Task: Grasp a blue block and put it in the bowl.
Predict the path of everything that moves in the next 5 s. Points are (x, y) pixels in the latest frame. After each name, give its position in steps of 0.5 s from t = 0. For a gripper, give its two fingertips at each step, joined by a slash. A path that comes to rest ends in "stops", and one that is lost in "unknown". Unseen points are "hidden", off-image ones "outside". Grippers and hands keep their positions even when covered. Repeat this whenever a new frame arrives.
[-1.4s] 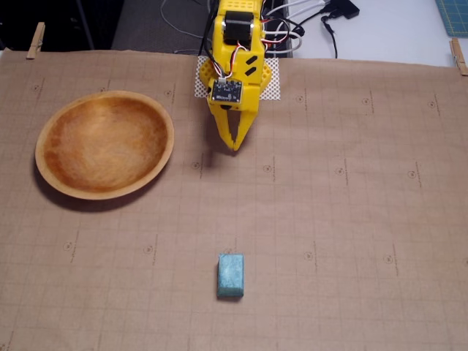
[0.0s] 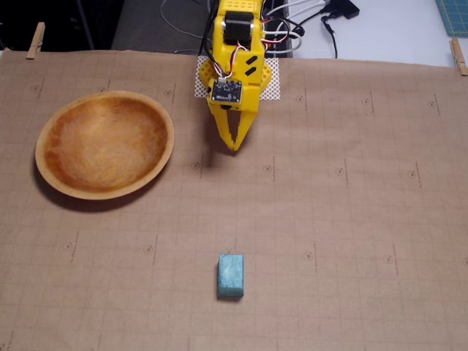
gripper: (234, 150)/(234, 150) (236, 150)/(236, 150) (238, 128)/(238, 128) (235, 108)/(235, 108) (223, 154)/(196, 151) (241, 188)/(179, 185) (255, 225)/(195, 225) (252, 255)/(197, 255) (251, 269)/(197, 269) (250, 279)/(197, 279) (250, 281)/(198, 281)

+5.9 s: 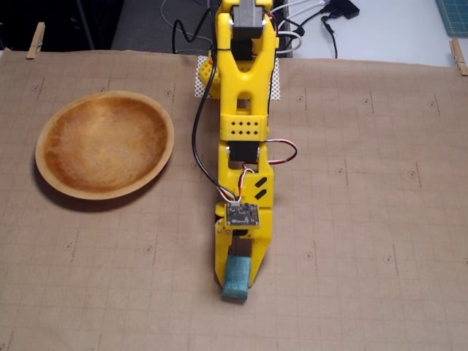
blue block: (237, 277) (234, 238) (210, 190) (159, 141) (116, 132) (101, 132) (96, 137) (92, 145) (99, 153) (104, 155) (104, 155)
gripper: (248, 289)/(230, 289) (253, 260)/(233, 260) (233, 204)/(213, 203) (166, 152)/(148, 146) (112, 139)/(99, 130) (108, 153)/(98, 143) (105, 150)/(97, 139) (94, 160)/(86, 149) (100, 170)/(88, 156) (100, 170)/(69, 134) (114, 151)/(76, 116)

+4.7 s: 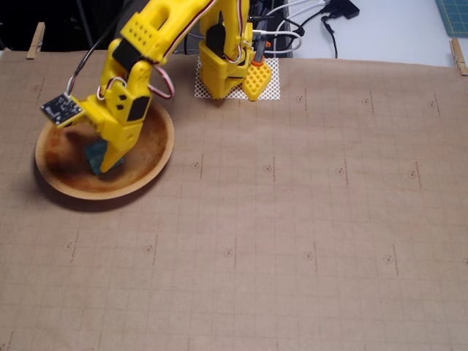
gripper: (101, 169)/(70, 134) (126, 136)/(84, 102) (162, 94)/(105, 65) (233, 68)/(160, 59) (246, 71)/(219, 69) (243, 92)/(243, 92) (240, 120)/(240, 120) (239, 146)/(239, 146) (238, 151)/(238, 151) (238, 150)/(238, 150) unknown

